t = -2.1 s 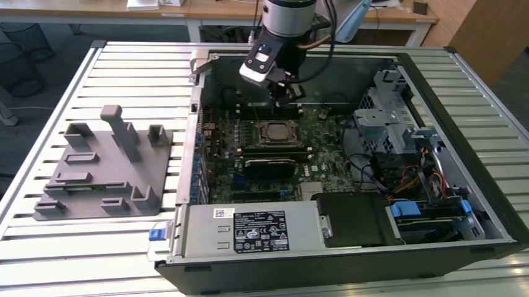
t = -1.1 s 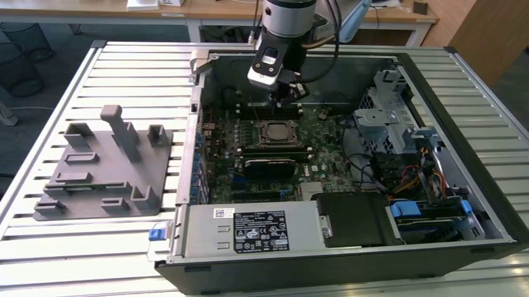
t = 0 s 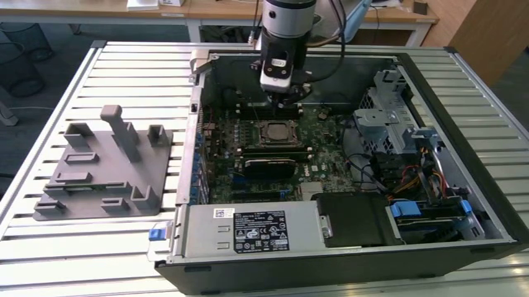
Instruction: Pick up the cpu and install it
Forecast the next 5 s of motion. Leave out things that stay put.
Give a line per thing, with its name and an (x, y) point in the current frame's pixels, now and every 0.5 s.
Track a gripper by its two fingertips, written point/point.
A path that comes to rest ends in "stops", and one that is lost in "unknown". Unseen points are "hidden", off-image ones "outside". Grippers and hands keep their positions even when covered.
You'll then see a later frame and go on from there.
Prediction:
gripper: (276, 118)/(276, 118) (276, 118)/(276, 118) (276, 119)/(276, 119) (276, 119)/(276, 119) (276, 119)/(276, 119) (276, 119)/(276, 119) (277, 120)/(276, 120) (277, 120)/(276, 120) (276, 120)/(276, 120) (270, 120)/(269, 120) (263, 121)/(263, 121)

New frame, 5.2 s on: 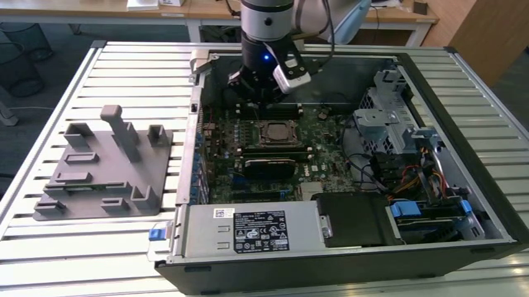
metal CPU socket lever: (256, 116) (256, 116) (256, 116) (256, 116) (256, 116) (256, 116) (256, 116) (256, 116) (257, 115) (261, 114) (271, 115)
gripper: (261, 121)/(260, 121) (256, 121)/(256, 121) (252, 119)/(252, 119) (249, 117)/(249, 117) (248, 115)/(247, 115) (246, 113)/(245, 113) (245, 112)/(245, 112) (246, 111)/(245, 111) (250, 111)/(250, 111) (258, 110)/(258, 110) (259, 110)/(258, 110)

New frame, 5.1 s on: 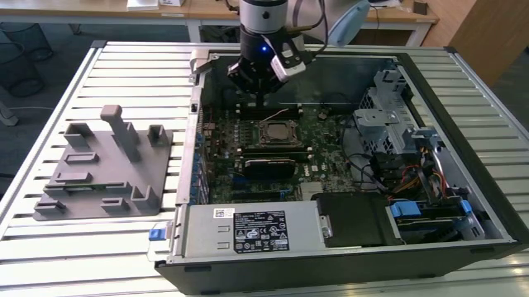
gripper: (259, 110)/(258, 110) (259, 109)/(258, 109) (259, 110)/(259, 111) (260, 111)/(259, 111) (265, 112)/(265, 112) (270, 113)/(270, 113) (273, 115)/(272, 115) (276, 116)/(275, 116) stops

